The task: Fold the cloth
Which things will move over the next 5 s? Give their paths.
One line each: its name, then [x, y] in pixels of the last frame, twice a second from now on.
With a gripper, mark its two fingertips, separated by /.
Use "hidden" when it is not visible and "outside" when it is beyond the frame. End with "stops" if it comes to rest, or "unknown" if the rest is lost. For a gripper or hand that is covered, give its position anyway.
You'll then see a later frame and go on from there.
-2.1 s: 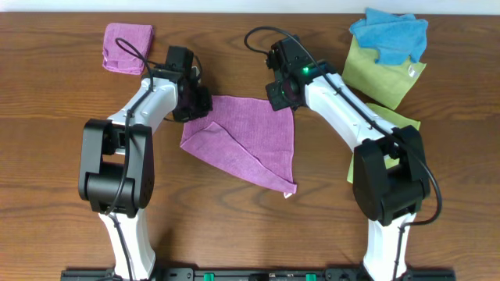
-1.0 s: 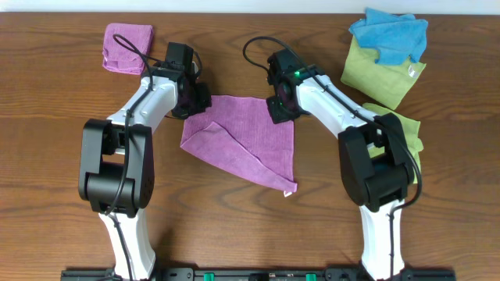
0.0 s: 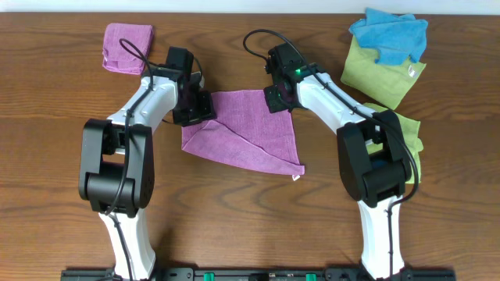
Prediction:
robot's left gripper: [202, 120]/[216, 117] [211, 120]/[224, 118] [211, 129]/[217, 128] [217, 135]/[227, 135] [216, 136]/[228, 135] [210, 135]/[229, 135] [200, 138]/[222, 141] [201, 126]/[224, 129] [202, 119]/[225, 122] [202, 122]/[224, 125] [204, 125]/[222, 128]

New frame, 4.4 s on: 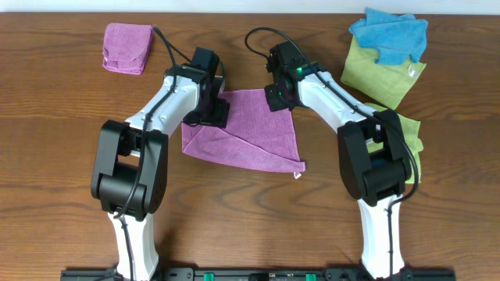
robot's left gripper: [202, 121]/[224, 124] [203, 126]/[223, 129] [204, 131]/[218, 134] [208, 134]/[214, 135] [210, 134]/[212, 134] [208, 132]/[214, 132] [210, 130]/[215, 130] [212, 130]/[213, 131] [212, 125]/[214, 126] stops

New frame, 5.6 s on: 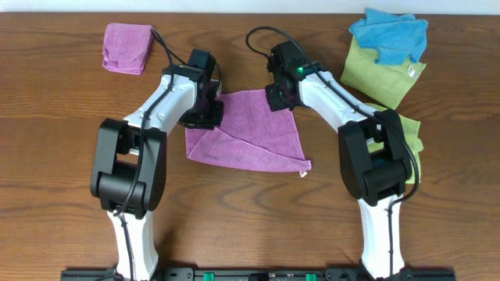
purple cloth with white tag: [245, 131] [245, 131] [245, 131] [245, 131] [245, 131] [246, 132] [248, 132] [250, 133] [250, 137] [251, 147] [251, 147]
robot's left gripper: [210, 126]/[213, 127] [210, 126]/[213, 127] [212, 127]/[212, 127] [213, 139]/[214, 139] [215, 132]/[215, 132] [230, 155]/[231, 155] [229, 166]/[230, 166] [234, 182]/[235, 182] [235, 199]/[235, 199] [225, 210]/[227, 211] [216, 183]/[249, 197]
robot's right gripper: [279, 101]/[279, 101] [279, 101]/[279, 101] [279, 101]/[279, 101] [279, 101]/[279, 101] [279, 99]/[279, 99] [279, 96]/[279, 96] [287, 87]/[287, 87] [295, 70]/[295, 70] [331, 44]/[331, 44] [333, 45]/[333, 45] [332, 51]/[332, 51]

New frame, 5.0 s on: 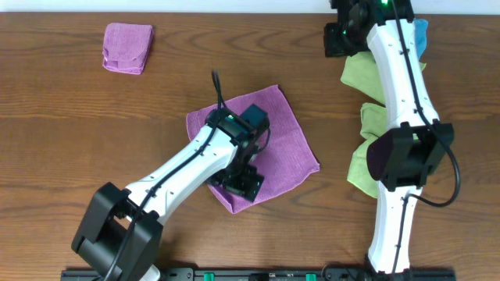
purple cloth with white tag: [251, 147] [251, 147] [251, 147] [251, 147] [251, 147] [249, 147] [243, 147] [234, 147] [229, 146] stops
robot's left gripper: [216, 183]/[249, 197] [213, 125]/[213, 125] [210, 129]/[211, 129] [207, 125]/[207, 125] [198, 121]/[199, 121] [196, 115]/[196, 115] [195, 106]/[196, 106] [186, 100]/[187, 100] [187, 101]/[188, 101] [187, 96]/[188, 96] [176, 95]/[177, 95]
robot's right gripper: [332, 51]/[332, 51] [311, 64]/[311, 64] [278, 94]/[278, 94] [276, 99]/[276, 99] [265, 98]/[265, 98] [268, 103]/[268, 103] [270, 109]/[270, 109] [257, 118]/[257, 118] [259, 114]/[259, 114] [263, 108]/[263, 108] [281, 96]/[281, 96]

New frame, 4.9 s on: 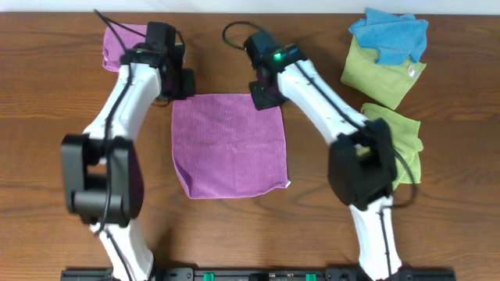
purple cloth with white tag: [229, 145] [229, 145] [229, 145] [229, 145] [229, 145] [229, 145] [230, 145] [231, 133] [232, 120] [232, 108] [232, 107]
robot's left gripper: [183, 93]/[183, 93] [164, 162]/[165, 162] [170, 189]/[193, 182] [179, 190]/[201, 182] [183, 186]/[200, 180] [189, 183]/[190, 182] [189, 182]/[189, 182] [183, 138]/[184, 138] [183, 101]/[184, 101] [178, 78]/[178, 78] [179, 101]/[179, 101]
robot's right gripper: [272, 100]/[272, 100] [309, 141]/[309, 141] [290, 186]/[302, 184] [279, 192]/[292, 191] [275, 189]/[289, 189] [278, 187]/[280, 187] [279, 186]/[279, 186] [279, 142]/[279, 142] [280, 108]/[280, 108] [282, 83]/[282, 83] [285, 100]/[285, 100]

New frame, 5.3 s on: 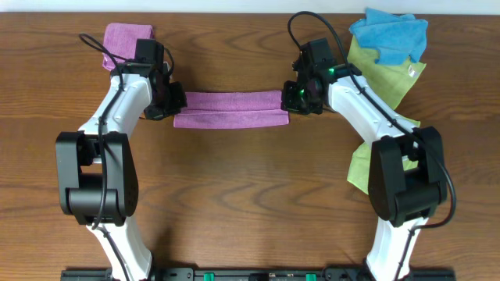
robot's left gripper: [177, 109]/[177, 109] [176, 110]/[178, 110] [169, 106]/[193, 99] [183, 91]/[184, 91] [182, 102]/[183, 102] [183, 109]/[184, 109] stops
robot's right gripper: [286, 106]/[286, 106] [285, 107]/[287, 107] [272, 102]/[300, 106] [288, 104]/[288, 104] [277, 103]/[299, 105] [272, 102]/[304, 105] [268, 112]/[294, 114] [278, 106]/[297, 114] [272, 107]/[285, 114] [271, 105]/[284, 110] [281, 110]/[281, 110]

